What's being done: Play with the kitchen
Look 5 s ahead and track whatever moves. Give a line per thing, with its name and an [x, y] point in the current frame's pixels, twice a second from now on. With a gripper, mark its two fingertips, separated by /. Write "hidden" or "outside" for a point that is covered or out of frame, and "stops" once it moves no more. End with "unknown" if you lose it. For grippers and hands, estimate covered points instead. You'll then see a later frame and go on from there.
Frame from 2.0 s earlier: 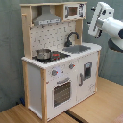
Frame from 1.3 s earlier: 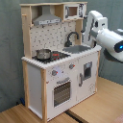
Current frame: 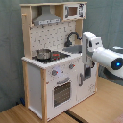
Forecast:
gripper: [80, 39]/[79, 51] [77, 39]/[78, 51] [74, 36]/[76, 48] [71, 34]/[73, 45] [67, 32]/[71, 43] [64, 32]/[68, 43] [61, 33]/[66, 43] [59, 34]/[65, 44] [58, 34]/[64, 44] [56, 35]/[63, 44] [55, 35]/[63, 44]

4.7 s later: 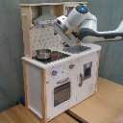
gripper: [56, 35]/[63, 44] [55, 36]/[63, 44] [54, 38]/[62, 44] [53, 40]/[61, 46] [51, 42]/[60, 47] [50, 43]/[59, 48] [48, 45]/[58, 49] [46, 46]/[56, 50] [45, 47]/[55, 51] [44, 48]/[54, 51] [45, 50]/[55, 53]

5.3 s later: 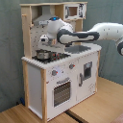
small steel pot: [44, 54] [44, 54] [45, 54] [50, 51] [55, 48] [59, 46] [64, 45] [68, 44] [71, 44] [74, 45] [77, 46]
gripper: [45, 54]/[55, 56] [50, 55]/[50, 55] [53, 54]/[53, 54] [57, 50]/[57, 50] [62, 47]/[62, 47] [67, 45]/[67, 45] [72, 44]/[72, 44] [75, 43]/[75, 43] [79, 43]/[79, 43] [82, 44]/[82, 44] [84, 46]/[84, 46]

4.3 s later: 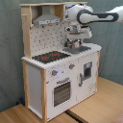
small steel pot: [74, 44] [76, 46] [78, 47] [80, 48] [81, 46] [79, 44] [75, 47] [75, 49] stops
gripper: [81, 44]/[81, 44] [83, 45]/[83, 45] [85, 46]/[85, 46] [87, 48]/[87, 48] [88, 46]/[88, 46] [84, 45]/[84, 45] [81, 48]/[81, 48] [79, 49]/[83, 51] [75, 45]/[83, 48] [73, 40]/[81, 43] [70, 38]/[79, 42]

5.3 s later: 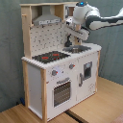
gripper: [69, 37]/[78, 42] [68, 35]/[77, 40] [66, 35]/[76, 40] [63, 38]/[73, 43] [61, 39]/[71, 44] [61, 37]/[72, 42] [62, 37]/[73, 41] [60, 42]/[71, 45] [58, 47]/[69, 49] [57, 52]/[67, 54] [56, 55]/[65, 56]

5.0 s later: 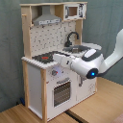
gripper: [56, 55]/[65, 56] [55, 55]/[63, 56] [55, 54]/[63, 56] [57, 54]/[64, 56] [60, 55]/[66, 57] [63, 56]/[68, 58] [66, 58]/[70, 60] [69, 60]/[72, 63] [70, 61]/[74, 65] [71, 62]/[75, 67] [72, 63]/[75, 69]

